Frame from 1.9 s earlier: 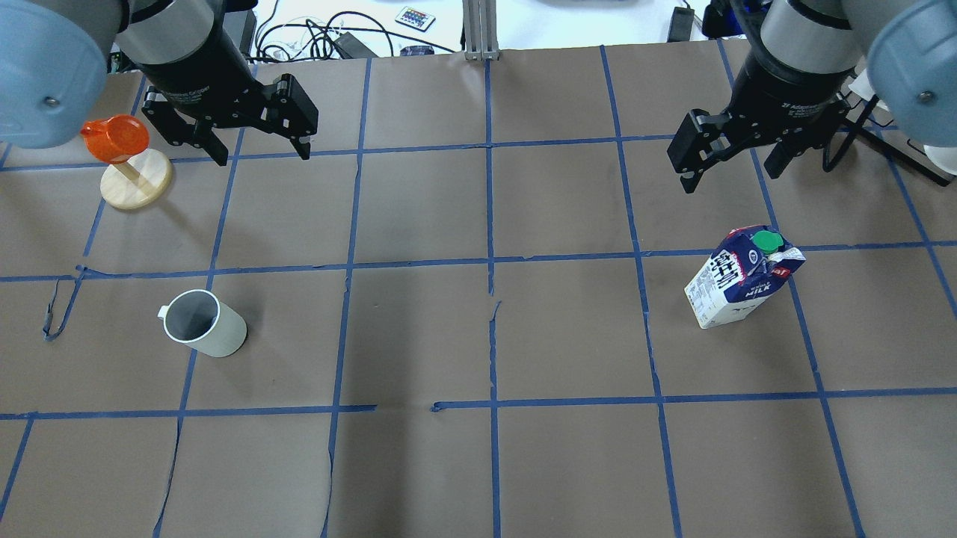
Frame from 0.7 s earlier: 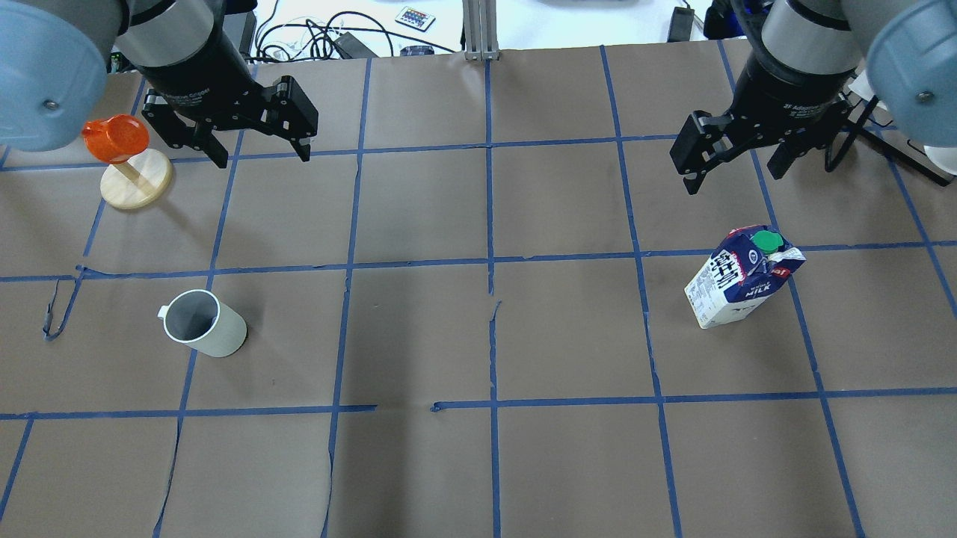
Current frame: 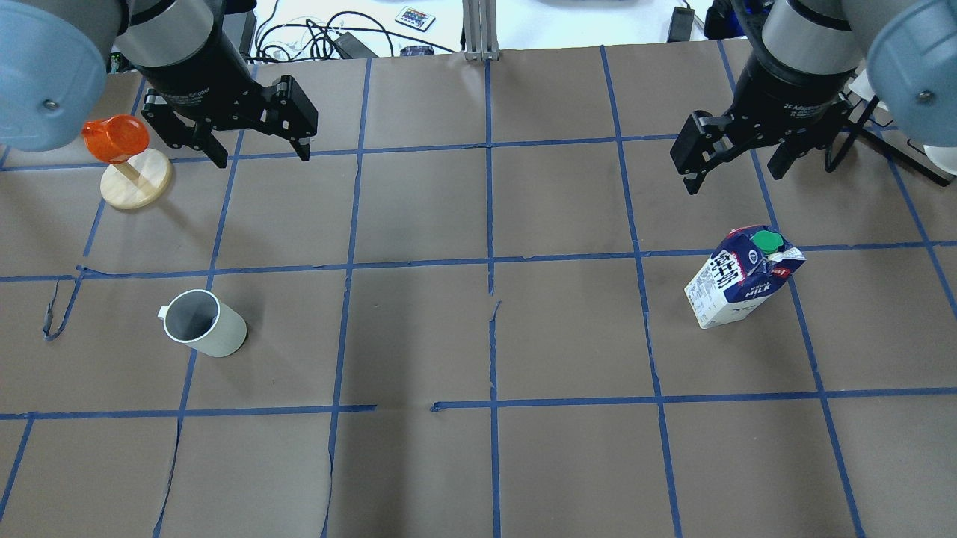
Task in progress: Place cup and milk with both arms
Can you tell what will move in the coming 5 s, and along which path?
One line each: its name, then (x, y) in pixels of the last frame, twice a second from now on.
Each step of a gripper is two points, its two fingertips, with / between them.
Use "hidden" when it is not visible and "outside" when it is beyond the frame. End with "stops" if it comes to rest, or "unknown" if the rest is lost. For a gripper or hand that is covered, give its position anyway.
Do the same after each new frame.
white mug: (203, 323) (203, 323) (203, 323) (203, 323) (203, 323) (203, 323) (203, 323) (203, 323) (204, 320) (205, 309) (212, 262)
robot's left gripper: (228, 163)/(304, 155) (228, 163)/(304, 156) (227, 164)/(303, 157) (225, 167)/(301, 159) (221, 179)/(297, 166) (186, 230)/(256, 209) (139, 295)/(201, 268) (140, 333)/(197, 306) (160, 341)/(194, 324) (174, 322)/(177, 320) (183, 272)/(185, 270)
robot's right gripper: (692, 187)/(769, 174) (692, 187)/(769, 174) (693, 184)/(770, 171) (719, 183)/(798, 170) (759, 187)/(836, 178) (740, 232)/(811, 225) (733, 248)/(802, 241) (732, 252)/(799, 245) (735, 258)/(799, 250) (736, 256)/(795, 249) (738, 256)/(790, 250)

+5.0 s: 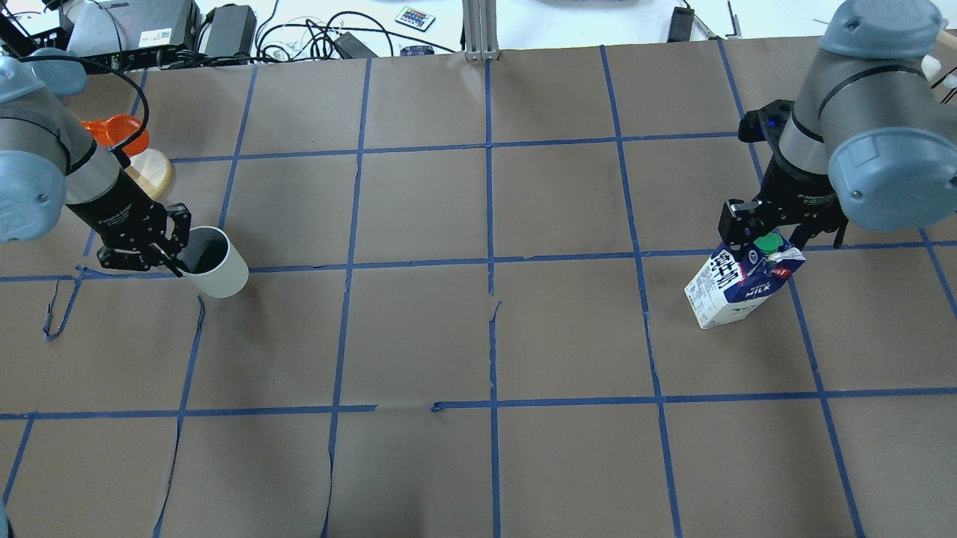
white mug: (212, 262) (292, 221) (363, 182) (427, 151) (462, 145) (477, 155) (492, 166) stops
blue and white milk carton: (740, 278) (740, 278) (740, 276) (744, 250) (745, 229) (743, 219) (741, 209) (710, 178) (648, 154) (595, 144) (562, 151)
robot's left gripper: (183, 272)/(185, 270) (267, 231)/(269, 229) (348, 199)/(349, 197) (415, 157)/(416, 154) (468, 159)/(469, 157) (491, 174)/(492, 172) (484, 174)/(487, 166) (449, 145)/(461, 118) (373, 120)/(412, 72) (299, 143)/(359, 110) (257, 160)/(324, 146)
robot's right gripper: (738, 256)/(790, 250) (738, 255)/(788, 250) (747, 252)/(775, 249) (748, 229)/(777, 226) (752, 186)/(780, 183) (752, 180)/(780, 177) (750, 179)/(778, 176) (731, 145)/(759, 143) (649, 122)/(676, 121) (592, 112)/(617, 113) (561, 122)/(584, 124)

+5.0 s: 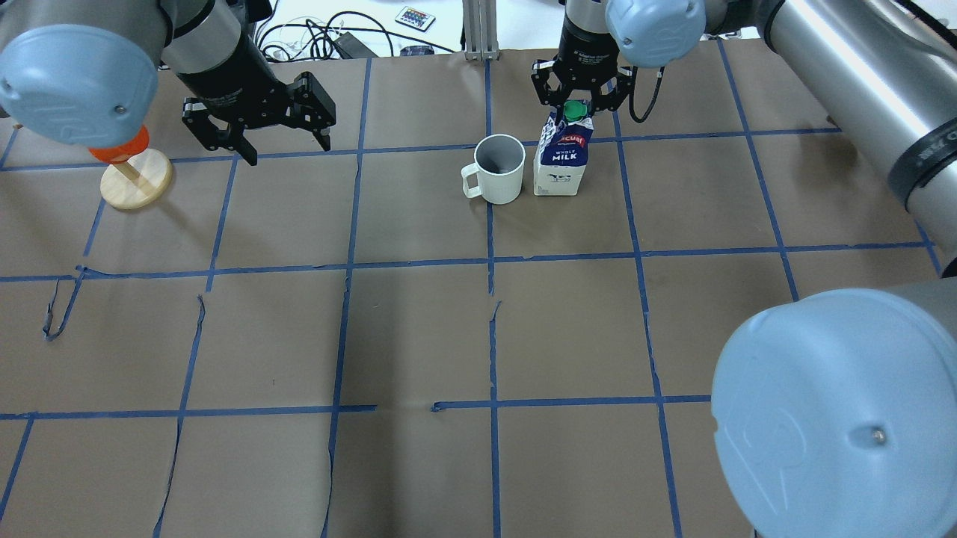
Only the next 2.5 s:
robot's left gripper: (257, 160)/(324, 146) (239, 173)/(309, 163) stops
robot's right gripper: (561, 122)/(584, 124) (556, 122)/(580, 124) (547, 124)/(570, 127) (538, 124)/(572, 127) (537, 106)/(596, 110) (610, 126)/(679, 131)

